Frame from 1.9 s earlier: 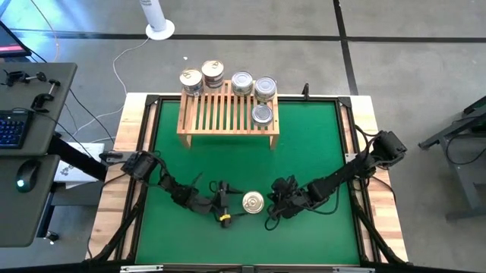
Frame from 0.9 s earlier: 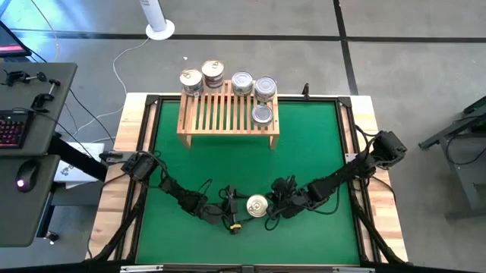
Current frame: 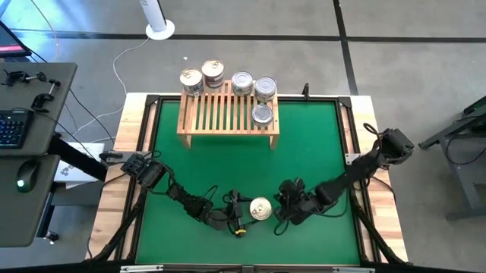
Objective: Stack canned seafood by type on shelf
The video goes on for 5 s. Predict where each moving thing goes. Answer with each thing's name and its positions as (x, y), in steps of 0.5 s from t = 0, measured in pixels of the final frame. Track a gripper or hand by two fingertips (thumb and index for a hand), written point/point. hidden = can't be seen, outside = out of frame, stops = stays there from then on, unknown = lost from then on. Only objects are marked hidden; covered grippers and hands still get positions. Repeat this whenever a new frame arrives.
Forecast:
gold-lidded seafood can: (260, 209) (258, 212) (258, 212) (247, 206) (225, 184) (197, 132) (184, 113) (190, 115) (194, 115) stops
robot's left gripper: (255, 201)/(259, 221) (257, 202)/(259, 222) (258, 203)/(260, 223) (245, 199)/(252, 217) (220, 181)/(234, 197) (188, 126)/(206, 135) (176, 112)/(195, 119) (194, 121)/(208, 133) (186, 111)/(201, 120) (186, 110)/(201, 118) (191, 111)/(204, 120)
robot's right gripper: (273, 195)/(273, 195) (265, 204)/(265, 204) (261, 204)/(261, 204) (271, 202)/(271, 202) stops

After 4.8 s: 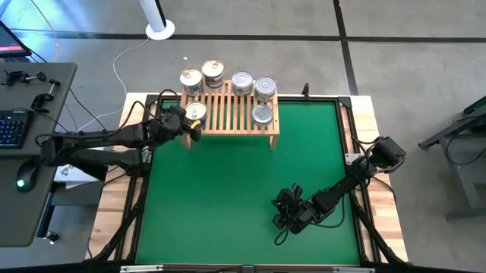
gold-lidded seafood can: (196, 114) (196, 113) (196, 113) (195, 113) (195, 112) (195, 113) (193, 112) (191, 111) (192, 109) (193, 106) (193, 103)
robot's left gripper: (189, 111)/(204, 120) (189, 110)/(203, 119) (190, 110)/(204, 119) (188, 110)/(203, 119) (186, 109)/(202, 118) (188, 109)/(203, 120) (179, 107)/(195, 116) (179, 107)/(194, 120) (185, 121)/(201, 133) (185, 113)/(199, 121) (180, 106)/(194, 113)
robot's right gripper: (271, 202)/(271, 202) (271, 203)/(271, 203) (271, 203)/(271, 203) (271, 203)/(271, 203) (271, 203)/(271, 203) (250, 187)/(250, 187) (252, 179)/(252, 179) (273, 193)/(273, 193) (280, 193)/(280, 193) stops

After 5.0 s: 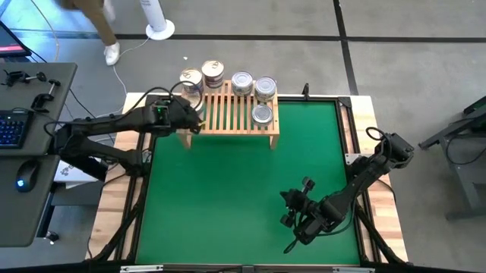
robot's left gripper: (180, 106)/(194, 113) (181, 107)/(195, 115) (194, 132)/(198, 136) (220, 169)/(220, 169) (206, 140)/(206, 140) (187, 133)/(187, 133) (179, 135)/(179, 135) (187, 146)/(187, 146) (188, 147)/(188, 147) (190, 150)/(190, 150) (193, 152)/(193, 152)
robot's right gripper: (280, 193)/(280, 193) (281, 194)/(281, 194) (290, 207)/(290, 207) (302, 224)/(302, 224) (291, 189)/(291, 189) (315, 168)/(315, 168) (317, 168)/(317, 168) (319, 169)/(319, 169) (319, 162)/(319, 162) (311, 165)/(311, 165) (306, 162)/(306, 162)

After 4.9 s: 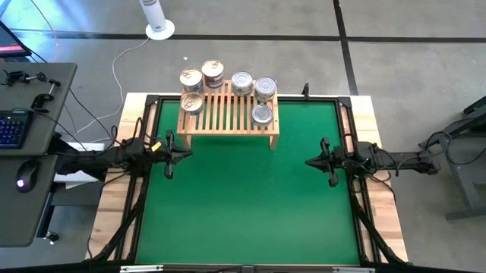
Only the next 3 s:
human hand: outside outside outside outside outside (32, 193)/(9, 176) (35, 183)/(19, 169)

